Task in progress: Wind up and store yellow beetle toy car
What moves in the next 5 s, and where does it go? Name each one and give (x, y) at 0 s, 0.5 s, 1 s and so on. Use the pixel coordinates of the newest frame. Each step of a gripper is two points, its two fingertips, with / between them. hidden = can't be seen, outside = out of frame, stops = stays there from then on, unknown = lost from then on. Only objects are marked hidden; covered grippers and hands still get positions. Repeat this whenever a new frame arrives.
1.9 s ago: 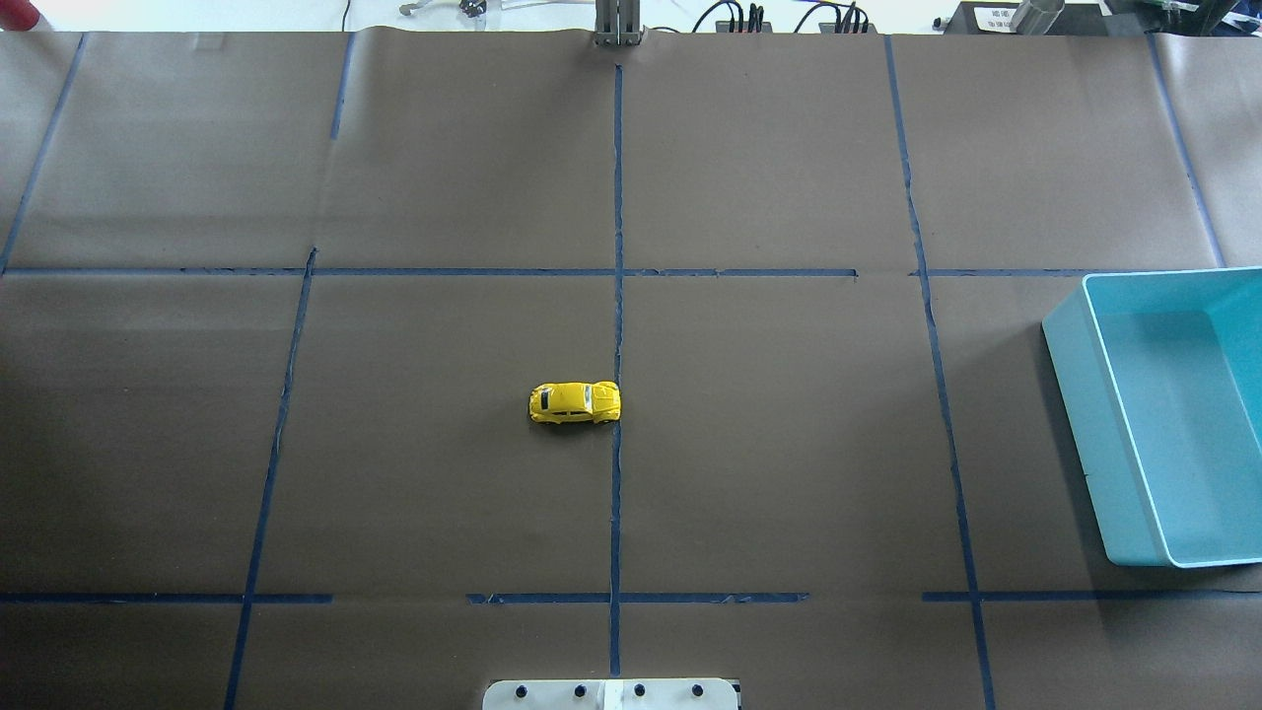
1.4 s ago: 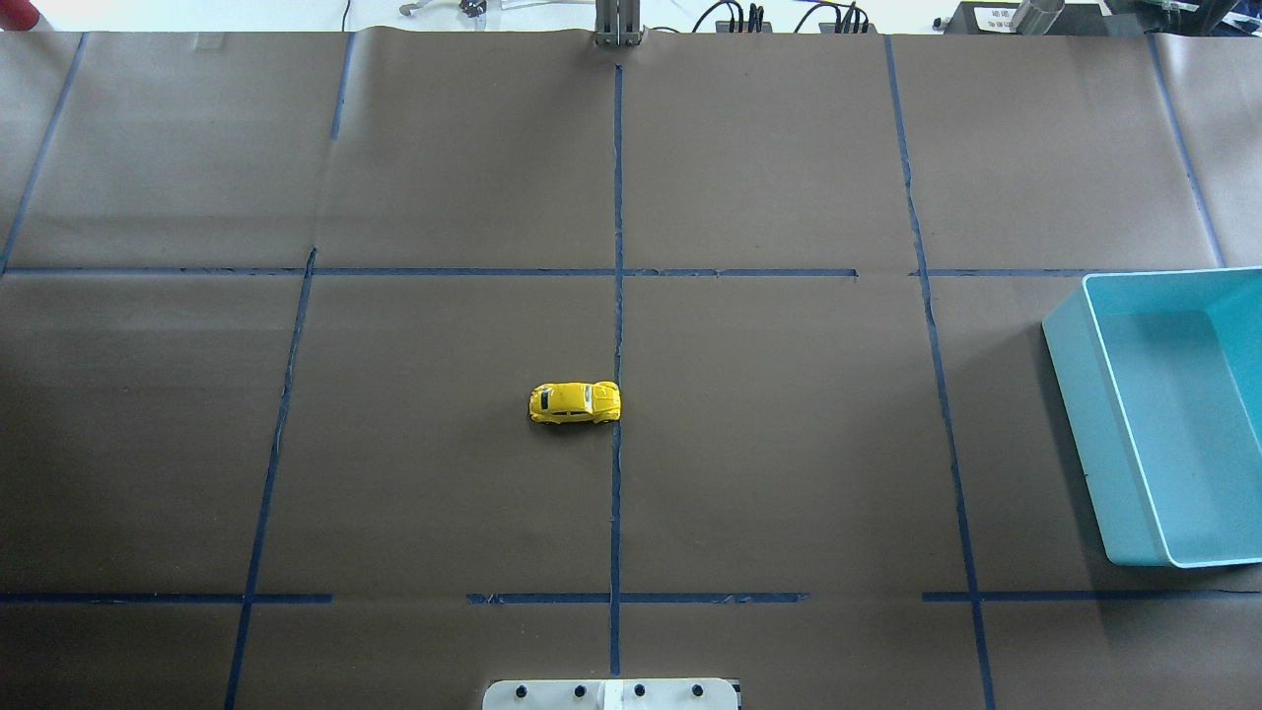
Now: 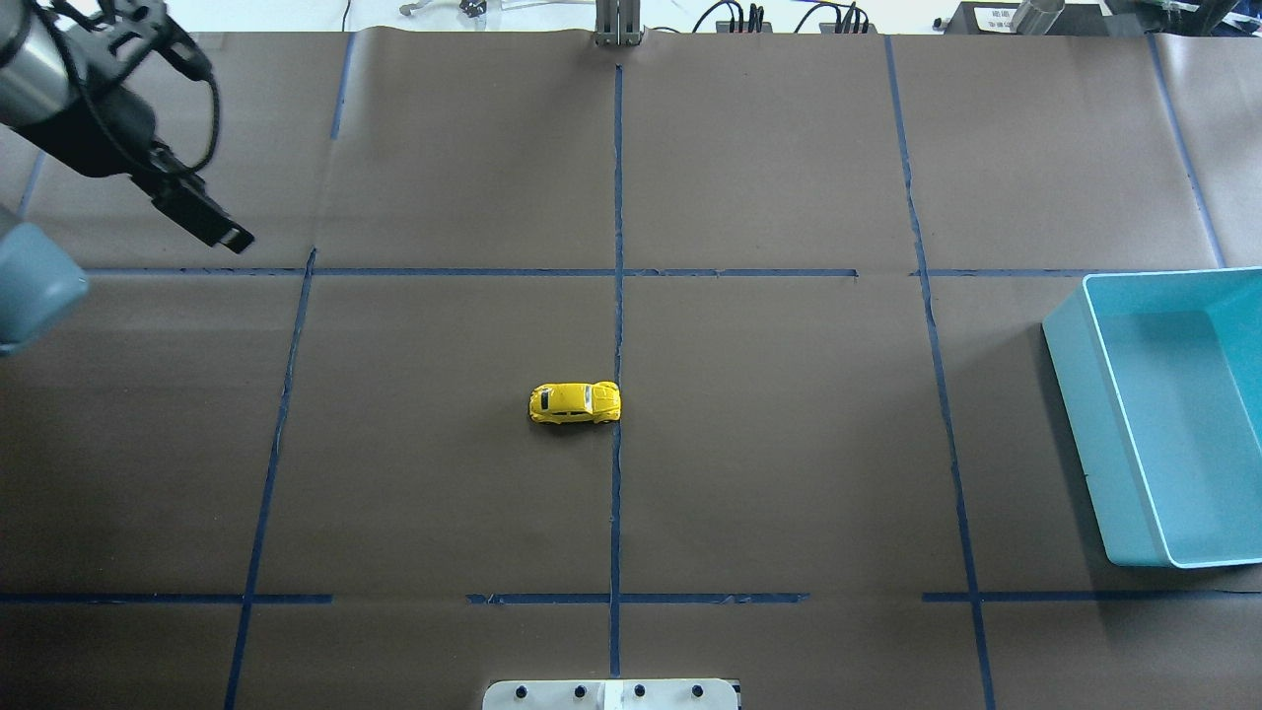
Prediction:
yellow beetle toy car: (574, 402) (574, 402) (574, 402) hidden hidden hidden (574, 402) (574, 402) (574, 402) (579, 393) (592, 370)
robot's left gripper: (205, 196)/(248, 247) (419, 262)/(449, 324) (553, 259)/(581, 327) (619, 284)/(626, 360) (612, 320)/(604, 395) (594, 339)/(586, 411) (593, 352)/(589, 422) (597, 366)/(596, 436) (599, 382)/(597, 449) (598, 394)/(597, 433) (605, 358)/(605, 397)

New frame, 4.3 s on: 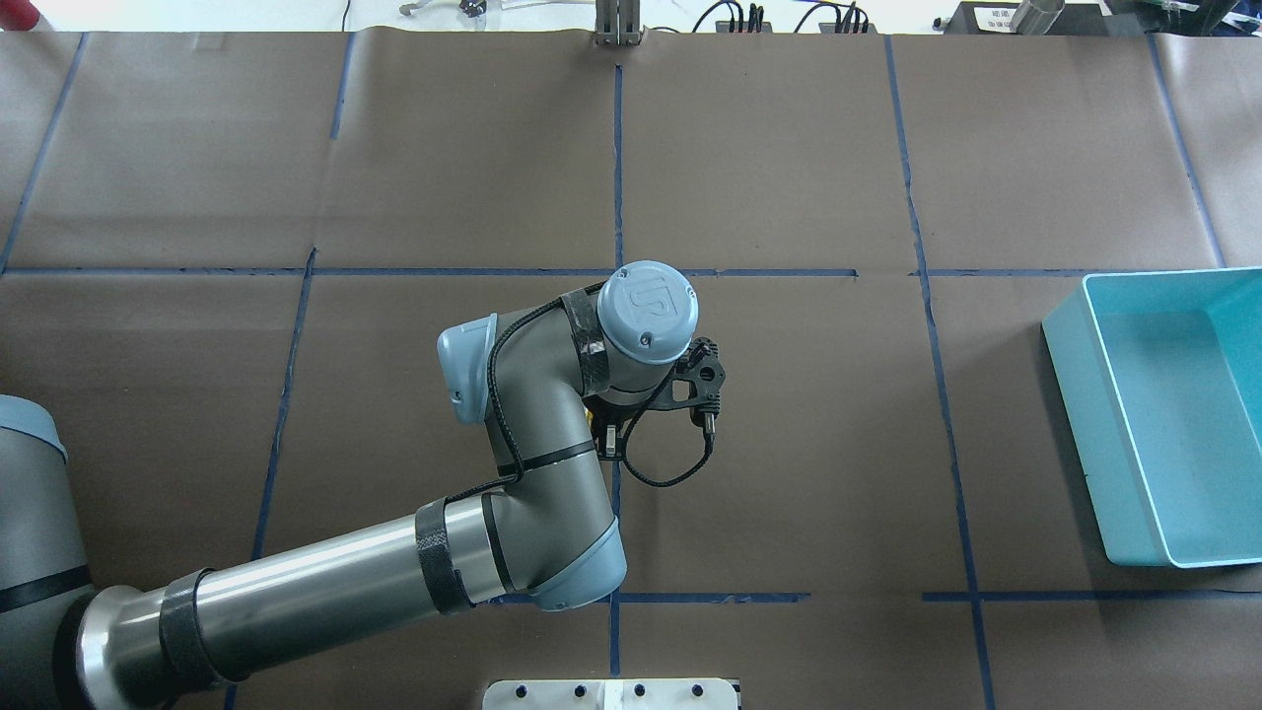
yellow beetle toy car: (574, 402) (586, 380) (599, 358) (611, 357) (621, 357) (620, 358) (618, 359) (612, 359) (606, 361) (596, 363) (585, 363)
robot's left gripper: (599, 396)/(597, 441) (601, 377)/(600, 416) (620, 341)/(620, 381) (641, 329)/(646, 368) (642, 338)/(647, 376) (641, 340)/(646, 378) (640, 339)/(644, 377) (635, 340)/(639, 378) (629, 342)/(632, 379) (620, 345)/(624, 382) (610, 347)/(613, 384)

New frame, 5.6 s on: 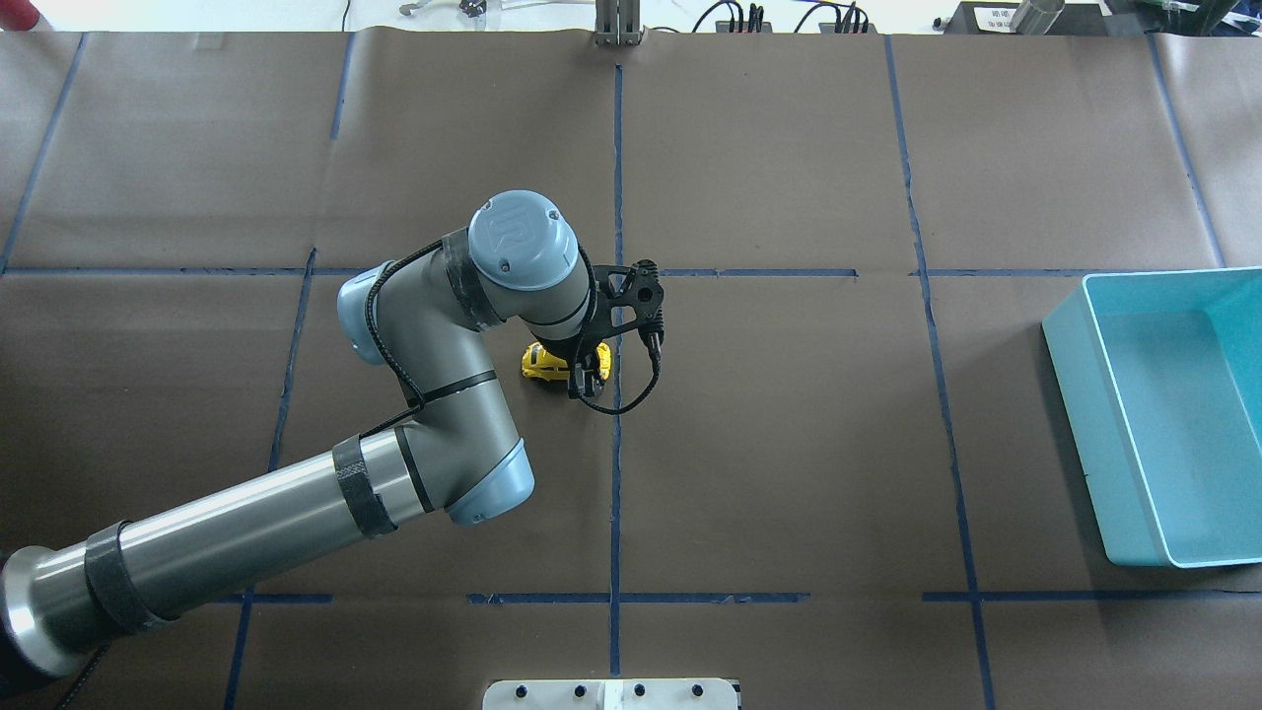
yellow beetle toy car: (566, 361) (555, 363) (544, 365) (534, 367) (525, 369) (519, 369) (574, 372) (705, 381) (846, 393) (878, 394) (885, 394)
robot's left gripper: (592, 345)/(594, 382) (582, 345)/(584, 383) (574, 347)/(575, 385) (561, 351)/(562, 388) (552, 351)/(553, 389) (545, 352)/(546, 389) (536, 329)/(538, 396) (526, 321)/(529, 390) (526, 317)/(529, 386) (484, 287)/(490, 359) (341, 190)/(362, 264)

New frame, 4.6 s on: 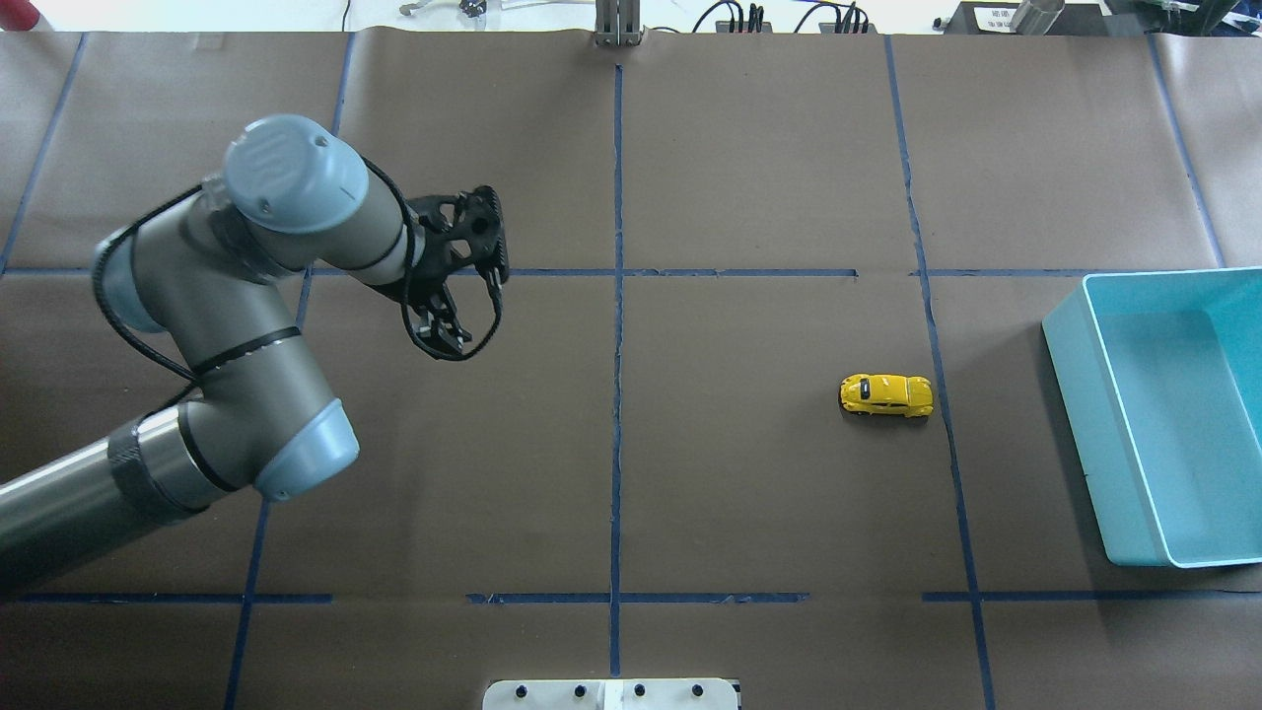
robot's left gripper: (457, 266)/(466, 339) (293, 165)/(319, 239) (118, 83)/(164, 152) (14, 116)/(80, 164) outside outside outside stops
robot's right gripper: outside outside outside outside (1246, 318)/outside (1097, 340)/(1145, 290) (989, 404)/(1020, 338) (922, 435)/(929, 362) (909, 431)/(906, 359) (895, 419)/(891, 349) (895, 418)/(892, 350)

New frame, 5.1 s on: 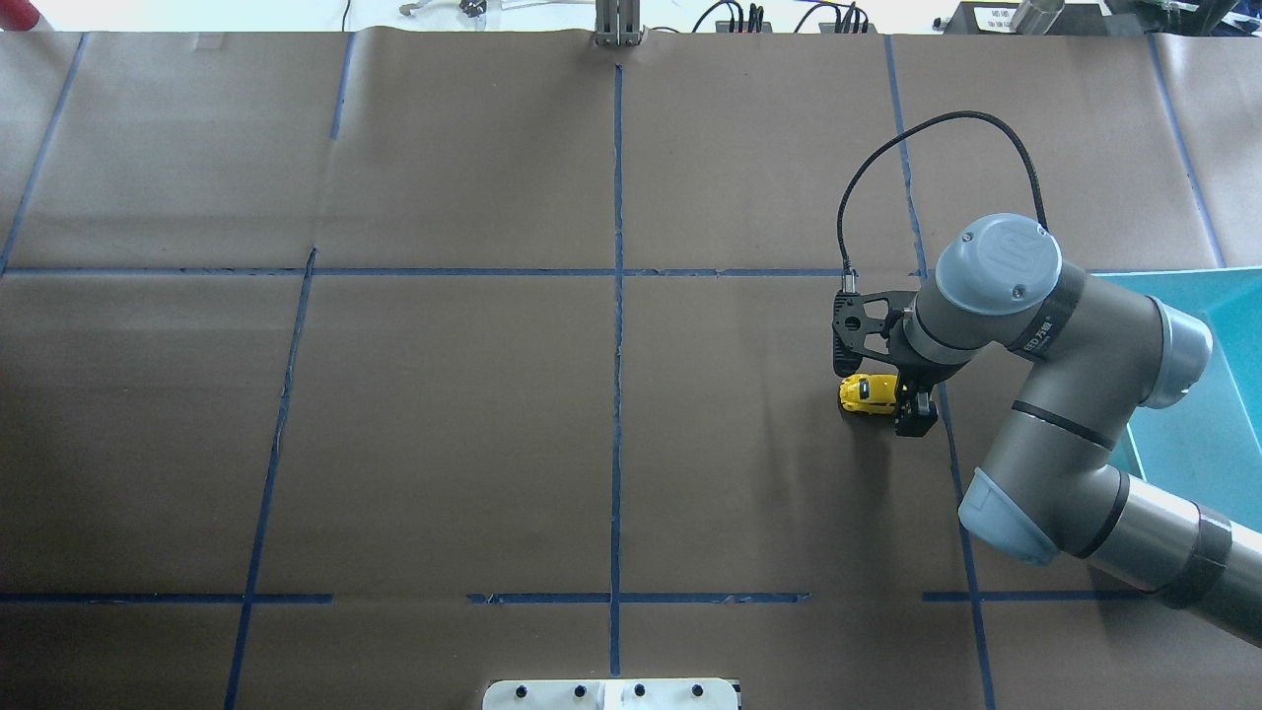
yellow beetle toy car: (885, 394) (885, 394) (882, 389) (951, 361) (1135, 355) (1214, 384) (1211, 400) (1193, 420) (1182, 425) (1175, 428) (1171, 430)
robot's right gripper: (896, 419)/(893, 351) (892, 418)/(890, 359) (887, 406)/(885, 373) (940, 382)/(938, 348) (1138, 367)/(1127, 330) (1243, 403)/(1226, 366) (1228, 410)/(1214, 375) (1209, 432)/(1194, 399) (1198, 439)/(1183, 406) (1194, 438)/(1179, 404) (1203, 451)/(1173, 385)

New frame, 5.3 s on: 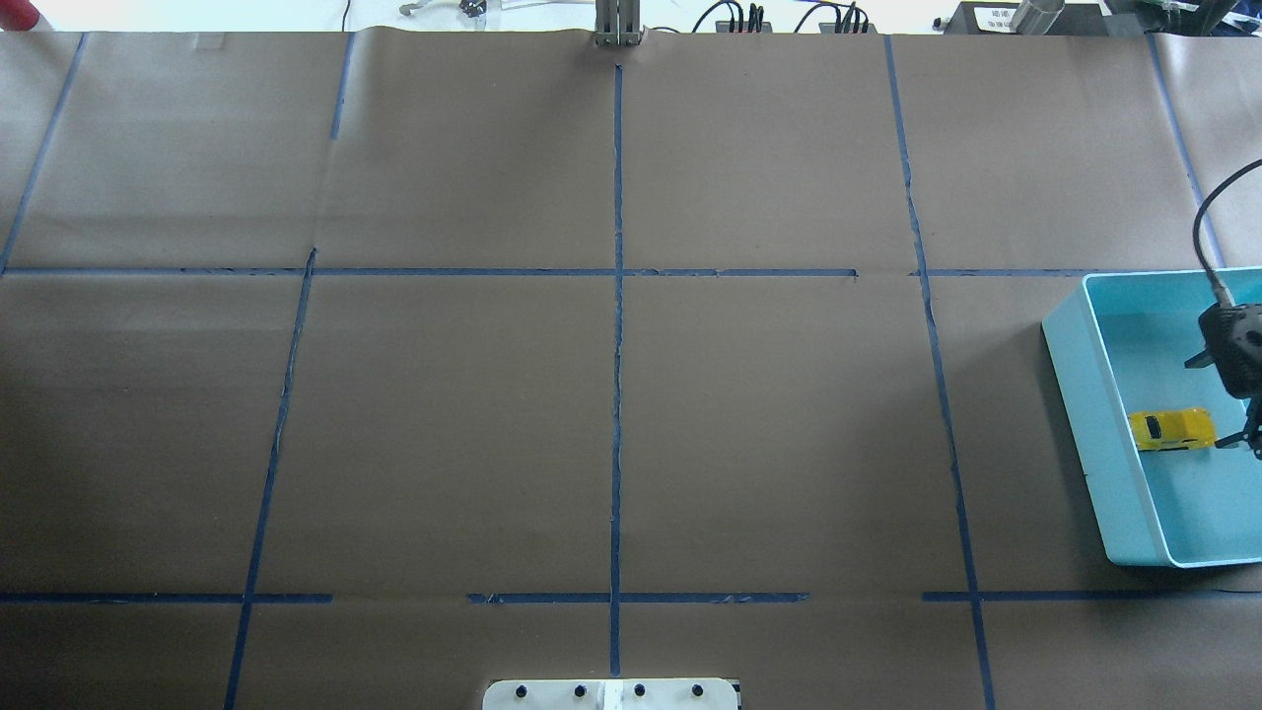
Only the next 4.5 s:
robot's right gripper: (1218, 441)/(1189, 369) outside outside outside outside outside outside stops

